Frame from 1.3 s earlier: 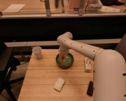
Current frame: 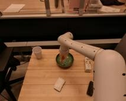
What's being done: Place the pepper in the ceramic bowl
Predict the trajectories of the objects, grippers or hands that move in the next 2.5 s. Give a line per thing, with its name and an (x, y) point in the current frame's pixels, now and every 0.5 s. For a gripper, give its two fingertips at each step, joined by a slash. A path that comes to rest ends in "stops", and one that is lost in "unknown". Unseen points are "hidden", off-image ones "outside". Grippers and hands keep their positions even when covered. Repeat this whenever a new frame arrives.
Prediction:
red pepper: (63, 59) (63, 59) (63, 59) (64, 59) (66, 61) (68, 62)
robot's right gripper: (64, 59)/(61, 58) (64, 59)/(61, 58) (64, 59)/(61, 58) (65, 59)/(60, 58) (67, 60)/(59, 58) (68, 60)/(58, 57)

